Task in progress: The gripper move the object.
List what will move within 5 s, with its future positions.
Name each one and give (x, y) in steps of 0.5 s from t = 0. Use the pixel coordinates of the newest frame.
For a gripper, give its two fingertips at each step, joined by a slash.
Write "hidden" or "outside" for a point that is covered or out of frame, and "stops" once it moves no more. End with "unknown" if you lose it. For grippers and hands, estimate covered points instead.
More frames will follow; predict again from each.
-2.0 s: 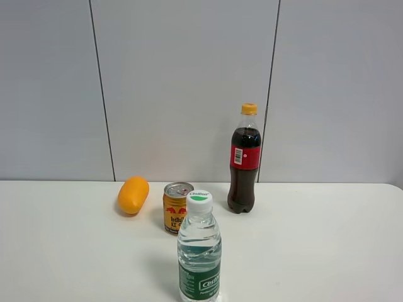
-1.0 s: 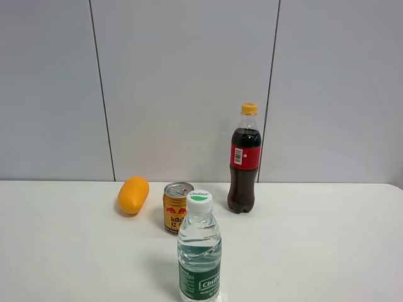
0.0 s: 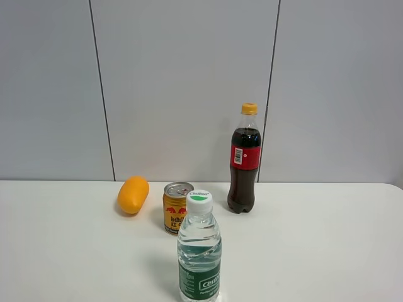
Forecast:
gold Red Bull can: (179, 208) (179, 208) (179, 208) (179, 208) (179, 208) (179, 208) (179, 208) (179, 208) (179, 208) (179, 208) (179, 194)
black robot gripper: outside (13, 83)/(69, 64) (87, 114)/(136, 99) (103, 136)/(150, 125) (136, 148)/(183, 146) (151, 173)/(194, 181) (162, 190)/(202, 201) (165, 197)/(201, 211) (167, 203)/(198, 218) (170, 203)/(192, 216) (171, 189)/(193, 200)

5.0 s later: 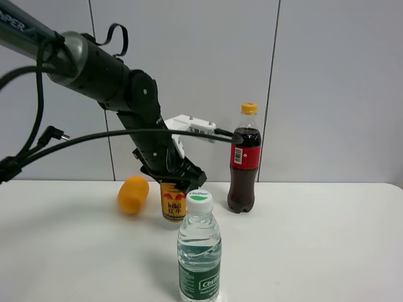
gold Red Bull can: (176, 196) (216, 178) (257, 160) (287, 153) (275, 188) (264, 224) (263, 234) (264, 238) stops
black robot gripper: (167, 191)/(190, 201) (206, 173)/(234, 185) (244, 155)/(278, 169) (273, 148)/(310, 163) (263, 184)/(295, 200) (254, 220)/(281, 238) (253, 230)/(278, 248) (254, 234)/(279, 252) (254, 229)/(284, 251) (252, 218)/(291, 247) (251, 192)/(297, 223)

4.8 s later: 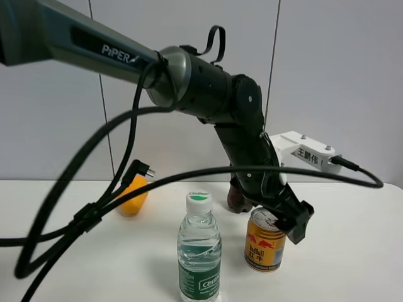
black robot gripper: (251, 211)/(296, 244) (251, 151)/(298, 179) (178, 118)/(218, 130) (85, 103)/(128, 111) (28, 94)/(73, 101) outside outside outside outside outside outside

